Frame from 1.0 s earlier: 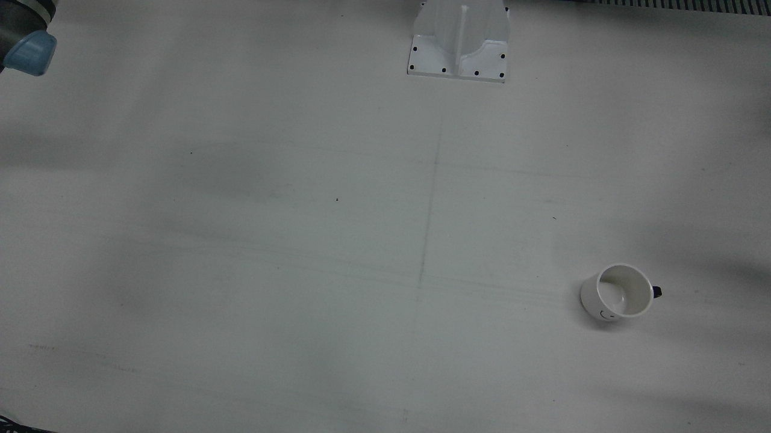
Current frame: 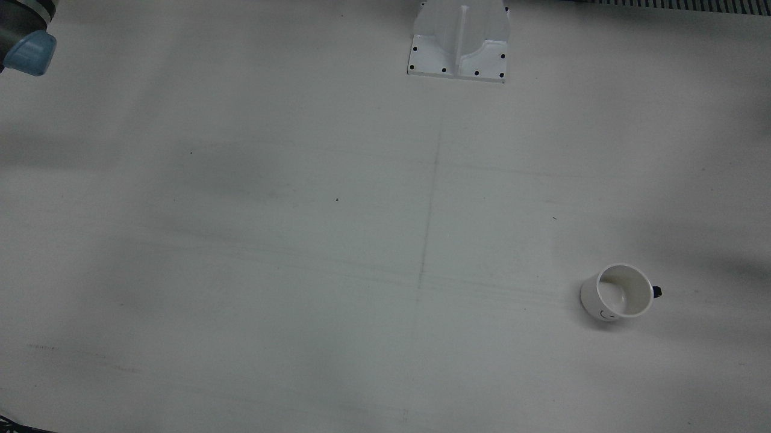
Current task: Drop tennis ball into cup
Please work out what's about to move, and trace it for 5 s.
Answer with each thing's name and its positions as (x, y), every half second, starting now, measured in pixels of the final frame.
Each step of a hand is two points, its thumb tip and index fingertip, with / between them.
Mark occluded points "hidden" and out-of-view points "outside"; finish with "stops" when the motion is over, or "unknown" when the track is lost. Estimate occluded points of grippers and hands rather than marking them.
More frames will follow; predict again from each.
yellow-green tennis ball: hidden hidden hidden hidden hidden hidden hidden hidden hidden (770, 273) (756, 272)
white and black robot hand: outside outside outside outside outside outside outside outside outside (759, 196)/(724, 296) (741, 198)/(704, 301)

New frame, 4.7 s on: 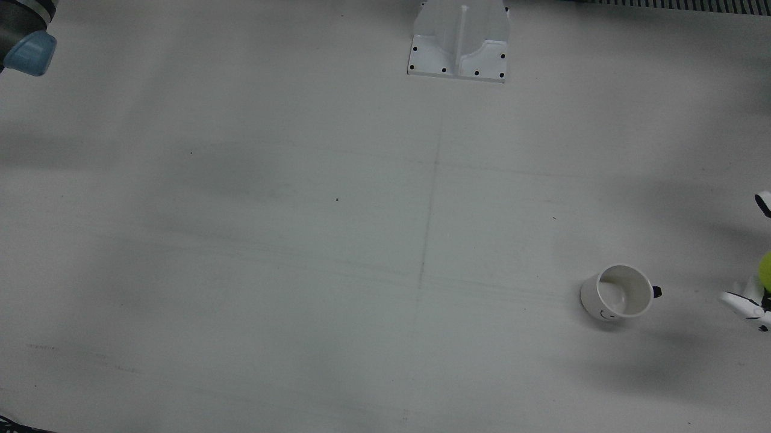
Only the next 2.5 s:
yellow-green tennis ball: (770, 273) (746, 272) (722, 270) (694, 273) (655, 285) (617, 297)
white and black robot hand: (759, 196)/(724, 296) (730, 199)/(692, 303) (701, 201)/(659, 311) (680, 203)/(638, 321) (683, 204)/(652, 341) (685, 204)/(666, 361)

